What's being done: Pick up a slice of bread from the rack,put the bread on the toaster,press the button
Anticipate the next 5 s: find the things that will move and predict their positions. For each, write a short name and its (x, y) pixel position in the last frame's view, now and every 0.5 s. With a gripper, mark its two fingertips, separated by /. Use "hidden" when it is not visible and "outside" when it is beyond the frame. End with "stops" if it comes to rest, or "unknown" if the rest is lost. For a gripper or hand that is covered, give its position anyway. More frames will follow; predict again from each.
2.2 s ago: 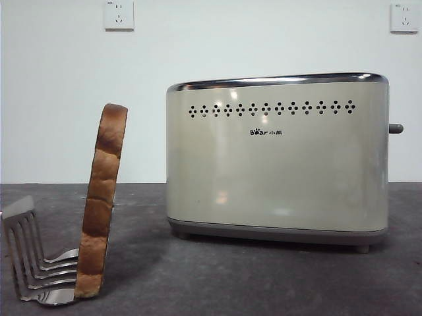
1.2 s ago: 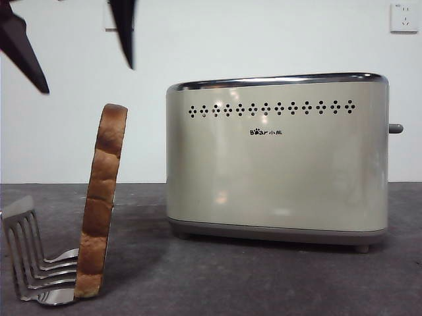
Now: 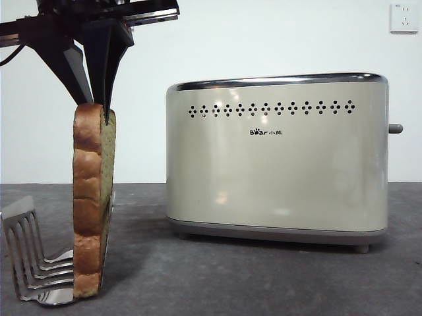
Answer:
slice of bread: (93, 197) (77, 135) (98, 52) (179, 2) (234, 6) (267, 12) (261, 39) (253, 56) (255, 67) (263, 77) (268, 81)
left gripper: (93, 121)/(107, 124) (74, 63)/(85, 65) (59, 14)/(69, 14) outside outside outside outside outside (242, 27)/(240, 28) (256, 43)/(253, 44) outside

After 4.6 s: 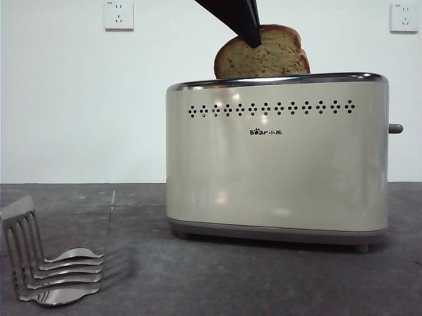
slice of bread: (265, 79) (268, 82) (270, 84) (270, 84) (270, 89) (270, 122) (270, 127) (270, 127) (270, 125) (270, 105) (270, 86)
grey toaster lever: (396, 128) (396, 128) (396, 128) (396, 128) (396, 134) (395, 170) (395, 178) (395, 179) (394, 174) (395, 147) (396, 132)
right gripper: outside outside outside (403, 92)/(400, 89) (389, 128)/(386, 126) (388, 162)/(386, 160) (388, 171)/(386, 169) (390, 172)/(387, 170) (392, 167)/(389, 165) (399, 123)/(397, 121) outside

